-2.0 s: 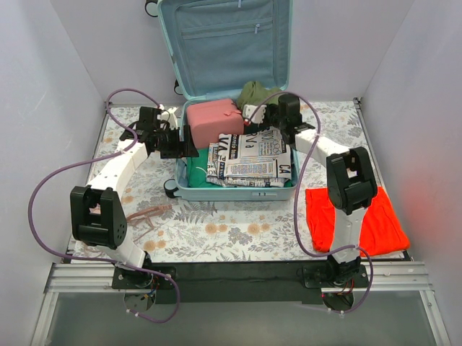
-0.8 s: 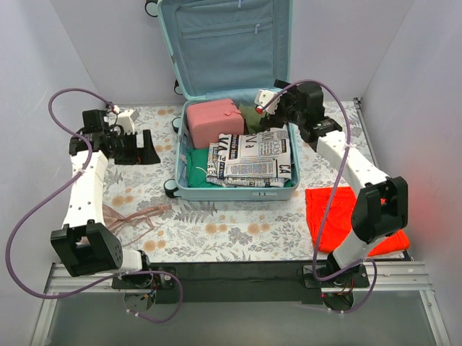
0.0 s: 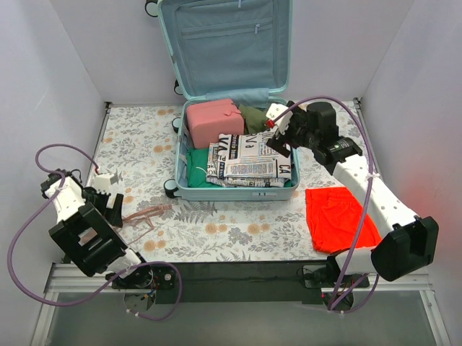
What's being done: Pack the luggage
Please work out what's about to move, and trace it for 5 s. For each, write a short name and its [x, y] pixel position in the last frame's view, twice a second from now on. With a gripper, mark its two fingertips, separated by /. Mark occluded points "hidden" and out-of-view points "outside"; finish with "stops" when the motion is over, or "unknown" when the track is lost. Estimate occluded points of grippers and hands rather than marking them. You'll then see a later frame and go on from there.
pink strappy garment: [119, 221] [119, 222] [107, 173] [148, 131] [207, 134] [207, 145] [208, 155] [208, 166] stops
bright red shorts: [354, 221] [354, 221] [354, 221] [354, 221] [354, 221] [354, 221] [354, 221] [354, 221] [354, 220] [353, 218] [347, 205]
robot's left gripper: [101, 221]/[122, 225] [106, 226]/[112, 228] [86, 172]/[88, 173] [144, 109]/[146, 110] [200, 123]/[202, 124] [202, 145]/[203, 145] [190, 144]/[191, 144] [214, 168]/[221, 173] [213, 147]/[232, 158] [209, 145]/[226, 150] [237, 148]/[253, 154]
robot's right gripper: [273, 142]/[286, 118] [275, 144]/[289, 121] [273, 146]/[288, 124] [275, 143]/[292, 123] [278, 145]/[296, 126] [280, 147]/[299, 129] [282, 151]/[300, 132] [286, 155]/[305, 137] [324, 172]/[341, 158] [313, 208]/[328, 203] [320, 168]/[338, 167]

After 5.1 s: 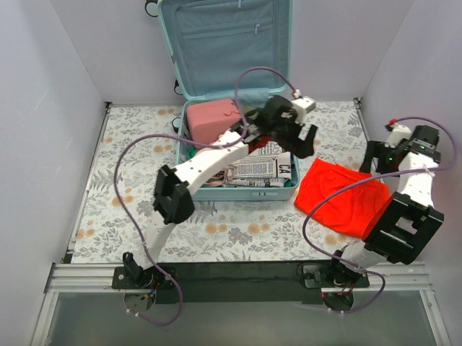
bright red shorts: [344, 200] [344, 200] [345, 204] [345, 207] [346, 208] [347, 208] [347, 204] [336, 184] [325, 162] [296, 152] [271, 153]
robot's left gripper: [296, 141]/[314, 153] [314, 159]/[330, 173] [312, 158]/[329, 173] [312, 154]/[330, 168] [314, 146]/[332, 162] [312, 142]/[331, 159] [303, 139]/[322, 154] [247, 116]/[269, 124] [202, 124]/[224, 125] [181, 134]/[204, 133] [171, 140]/[194, 137]
robot's right gripper: [359, 170]/[382, 172] [369, 186]/[393, 192] [361, 205]/[380, 208] [368, 214]/[393, 214] [368, 213]/[393, 221] [367, 214]/[391, 223] [373, 214]/[373, 214] [376, 178]/[376, 178] [334, 150]/[334, 150] [282, 142]/[283, 142] [244, 143]/[245, 143]

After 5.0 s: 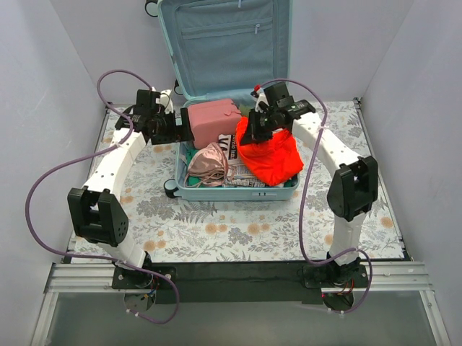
bright red shorts: [269, 153] [260, 155] [252, 156] [252, 157] [250, 160] [245, 162] [245, 162] [241, 162] stops
robot's left gripper: [171, 141]/[194, 138] [169, 144]/[192, 141] [210, 129]/[223, 139] [249, 142]/[258, 154] [229, 163]/[230, 164] [194, 168]/[201, 178] [216, 148]/[228, 155] [196, 171]/[209, 176] [191, 133]/[210, 140] [164, 71]/[181, 69] [168, 58]/[176, 58]
robot's right gripper: [242, 144]/[243, 144] [211, 153]/[227, 154] [272, 127]/[279, 128] [274, 150]/[278, 150] [277, 160]/[281, 159] [275, 164]/[280, 163] [274, 159]/[279, 158] [272, 165]/[279, 164] [267, 140]/[284, 135] [291, 93]/[313, 87] [300, 94]/[321, 90]

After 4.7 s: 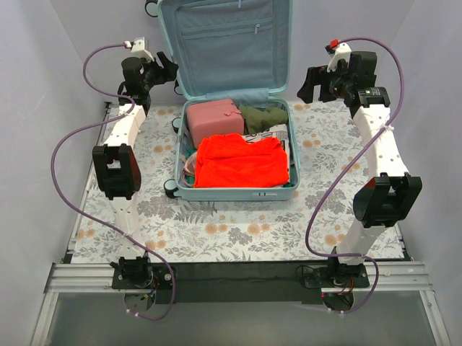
light blue suitcase: [231, 101] [231, 101] [231, 101] [231, 100] [231, 100] [231, 130] [231, 138] stops
robot's left gripper: [162, 67]/[177, 65] [170, 56]/[172, 55] [165, 52]/[172, 52] [167, 44]/[169, 44] [167, 53]/[168, 53] [138, 114]/[151, 122] [142, 164]/[159, 173] [132, 131]/[147, 145] [144, 146]/[153, 168] [154, 149]/[160, 171] [158, 150]/[162, 166]
robot's right gripper: [298, 93]/[319, 89] [300, 97]/[321, 93] [298, 102]/[318, 99] [298, 103]/[318, 100] [298, 109]/[318, 107] [319, 131]/[340, 131] [314, 151]/[333, 151] [308, 160]/[322, 160] stops

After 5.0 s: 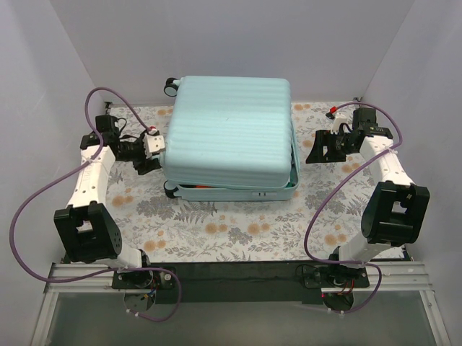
light blue suitcase: [231, 138] [233, 138] [236, 140] [235, 140] [239, 140] [258, 141] [278, 144] [269, 137] [278, 144] [294, 156] [275, 164]
robot's left gripper: [158, 149]/[161, 166] [160, 142]/[162, 157] [173, 167]/[176, 180] [142, 139]/[155, 148] [169, 152]/[175, 152] [208, 172]/[213, 174] [175, 119]/[182, 121] [166, 107]/[172, 105] [202, 129]/[206, 130] [206, 171]/[210, 173] [163, 165]/[170, 162]
robot's right gripper: [307, 161]/[321, 161] [307, 161]/[321, 161] [306, 166]/[320, 166] [306, 188]/[318, 188] [303, 202]/[310, 205] [321, 206]/[324, 210] [331, 186]/[333, 189] [330, 159]/[333, 161] [343, 168]/[346, 170] [349, 154]/[353, 156] [293, 120]/[297, 119]

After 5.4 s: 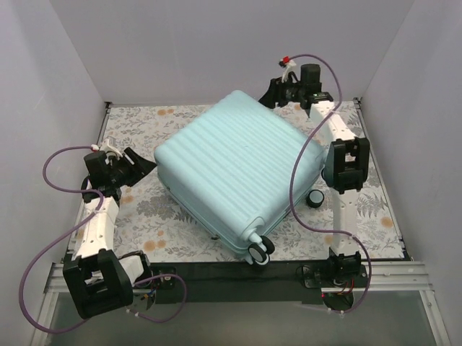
light blue suitcase: [238, 172] [238, 172] [238, 172] [237, 169] [233, 155] [230, 145] [229, 144] [225, 138] [222, 128] stops
robot's left gripper: [147, 171]/[155, 164] [146, 163]/[154, 155] [145, 163]/[153, 154] [142, 159]/[151, 151] [139, 152]/[148, 143] [148, 156]/[155, 148] [146, 156]/[154, 147] [148, 163]/[155, 154] [149, 156]/[157, 147] [159, 153]/[166, 147] [163, 151]/[166, 149]
robot's right gripper: [260, 101]/[268, 98] [353, 136]/[363, 141] [312, 212]/[315, 216] [301, 190]/[303, 194] [320, 122]/[323, 124] [328, 170]/[331, 173] [291, 207]/[294, 210] [286, 183]/[289, 188] [319, 141]/[322, 143] [332, 125]/[345, 124] [313, 153]/[330, 147]

